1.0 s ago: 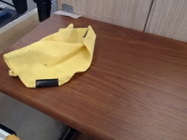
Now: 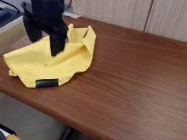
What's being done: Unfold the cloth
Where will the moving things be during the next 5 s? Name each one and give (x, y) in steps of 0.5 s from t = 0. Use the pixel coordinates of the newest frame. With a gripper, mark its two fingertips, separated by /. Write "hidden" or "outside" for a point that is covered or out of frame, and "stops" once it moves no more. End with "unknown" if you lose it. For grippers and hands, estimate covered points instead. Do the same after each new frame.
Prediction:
yellow cloth with black tape: (53, 56) (53, 56) (53, 56) (53, 58) (54, 59) (54, 63) (64, 65) (68, 70) (68, 72) (69, 74) (70, 76)
black robot gripper: (36, 41)/(57, 54) (61, 59)/(75, 73) (69, 72)/(80, 84) (71, 72)/(79, 80) (74, 72)/(78, 76) (83, 56)/(88, 61) (104, 65)/(109, 70) (106, 79)/(112, 86) (102, 81)/(111, 93) (99, 84)/(111, 101) (96, 87)/(110, 108)

